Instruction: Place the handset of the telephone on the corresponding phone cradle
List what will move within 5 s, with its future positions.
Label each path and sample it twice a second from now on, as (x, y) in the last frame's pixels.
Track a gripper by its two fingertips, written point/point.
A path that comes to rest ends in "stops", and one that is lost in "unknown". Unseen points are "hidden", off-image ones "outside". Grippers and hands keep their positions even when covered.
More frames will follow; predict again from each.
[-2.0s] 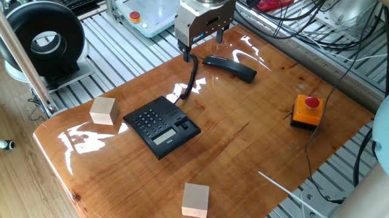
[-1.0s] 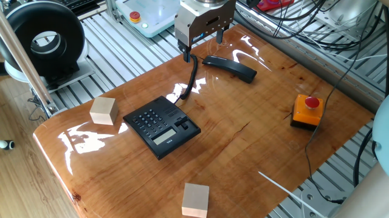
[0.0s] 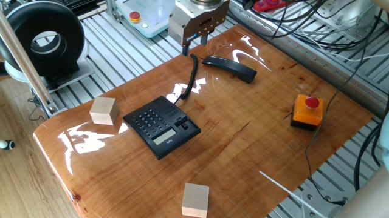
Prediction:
gripper: (193, 48)/(195, 47) (199, 54)/(200, 52) (201, 56)/(203, 55) (207, 56)/(208, 55) (205, 60)/(207, 58) (197, 79)/(199, 77) (196, 75)/(198, 74) (202, 58)/(204, 57) stops

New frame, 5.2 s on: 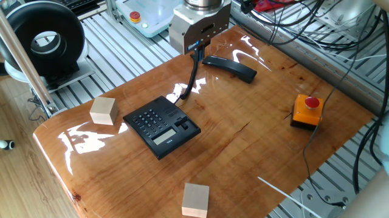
gripper: (199, 57)/(201, 56) (201, 32)/(203, 31) (219, 16)/(220, 15) (232, 13)/(233, 12) (231, 13)/(232, 12) (223, 9)/(225, 8) (217, 12)/(218, 11) (216, 33)/(217, 32) (219, 40)/(220, 39) (217, 41)/(218, 40) (210, 51)/(211, 50)

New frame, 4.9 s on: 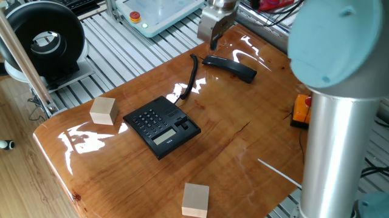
gripper: (211, 49)/(212, 49) (214, 49)/(218, 46) (220, 51)/(226, 45) (221, 57)/(234, 40) (218, 55)/(230, 41) (216, 62)/(228, 49) (220, 66)/(232, 52) (227, 66)/(235, 55) (227, 67)/(236, 57) stops

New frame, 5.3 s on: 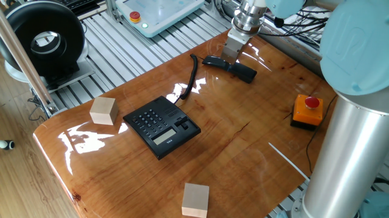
gripper: (225, 68)/(234, 58) (225, 71)/(233, 60) (226, 71)/(235, 61) (227, 70)/(234, 62) (229, 70)/(235, 63) (230, 69)/(234, 66) (233, 69)/(234, 68) (233, 70)/(234, 69) (235, 71)/(236, 70) (238, 71)/(239, 70) (238, 72)/(239, 71)

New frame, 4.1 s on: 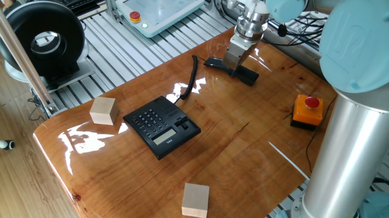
gripper: (235, 71)/(236, 70) (238, 71)/(239, 70) (238, 72)/(239, 71) (241, 73)/(242, 72) (242, 75)/(244, 74) (243, 75)/(244, 74) (243, 75)/(244, 74) (244, 74)/(245, 73) (243, 74)/(245, 73) (243, 74)/(244, 73) (240, 73)/(242, 73)

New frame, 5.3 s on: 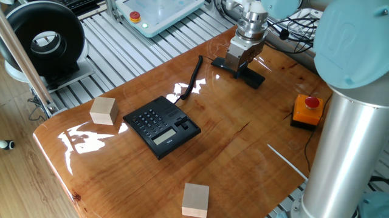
black telephone handset: (239, 71) (239, 71) (239, 70) (239, 70) (240, 70) (243, 63) (254, 54) (255, 48) (252, 46) (249, 51) (246, 62)
gripper: (240, 73)/(241, 73) (240, 73)/(241, 72) (241, 72)/(242, 71) (240, 70)/(242, 69) (244, 72)/(245, 71) (243, 68)/(244, 67) (254, 55)/(256, 54) (258, 49)/(259, 48) (249, 49)/(251, 49) (251, 47)/(252, 47) (246, 57)/(248, 56)

